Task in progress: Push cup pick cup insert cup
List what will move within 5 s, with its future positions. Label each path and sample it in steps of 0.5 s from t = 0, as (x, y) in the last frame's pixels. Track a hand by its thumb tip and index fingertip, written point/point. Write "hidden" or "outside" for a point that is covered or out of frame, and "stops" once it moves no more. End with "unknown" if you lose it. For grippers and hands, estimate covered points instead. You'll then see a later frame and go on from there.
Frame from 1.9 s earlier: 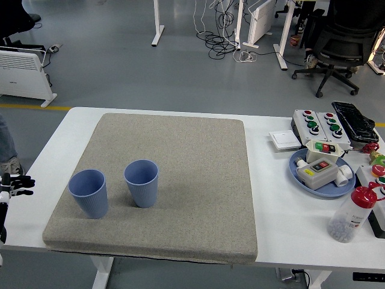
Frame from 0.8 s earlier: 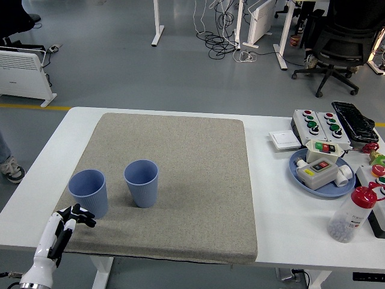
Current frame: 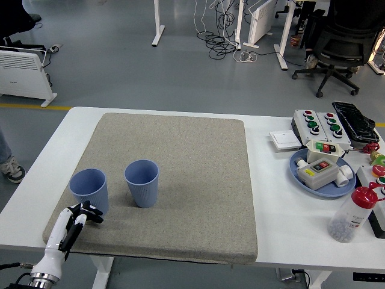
blue ribbed cup: (90, 192) (93, 185) (96, 179) (98, 172) (97, 165) (95, 158) stops
black and white robot hand: (88, 202)/(100, 213) (91, 194)/(103, 205) (99, 188)/(112, 199) (101, 176)/(115, 186) (102, 168)/(116, 178) (99, 160)/(113, 170) (98, 157)/(112, 166) (86, 148)/(102, 158) (91, 121)/(99, 132) (149, 161)/(148, 137) (157, 190)/(161, 150)

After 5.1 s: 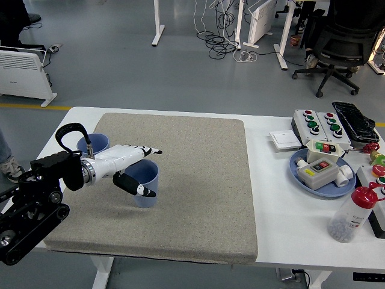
blue ribbed cup: (142, 183) (141, 183) (137, 171) (122, 139) (98, 117) (91, 125) (90, 131) (90, 140) (94, 150) stops
black and white robot hand: (155, 194)/(162, 152) (148, 193)/(156, 163) (146, 181)/(154, 153) (132, 148)/(138, 120) (109, 124)/(112, 97) (103, 130)/(104, 105) (102, 136)/(103, 110) (100, 142)/(100, 114) (103, 143)/(97, 101) (81, 73)/(66, 54) (17, 107)/(42, 110)

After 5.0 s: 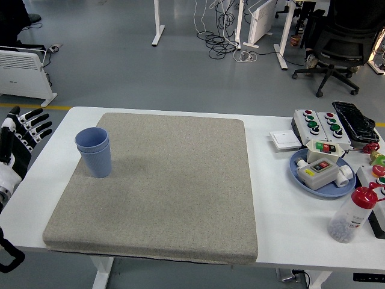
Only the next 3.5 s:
black and white robot hand: (17, 107)/(42, 110) (13, 164)/(39, 160) (25, 167)/(49, 161) (30, 165)/(54, 159) (31, 164)/(55, 159) (30, 167)/(54, 162) (27, 172)/(51, 167) (24, 172)/(48, 167)

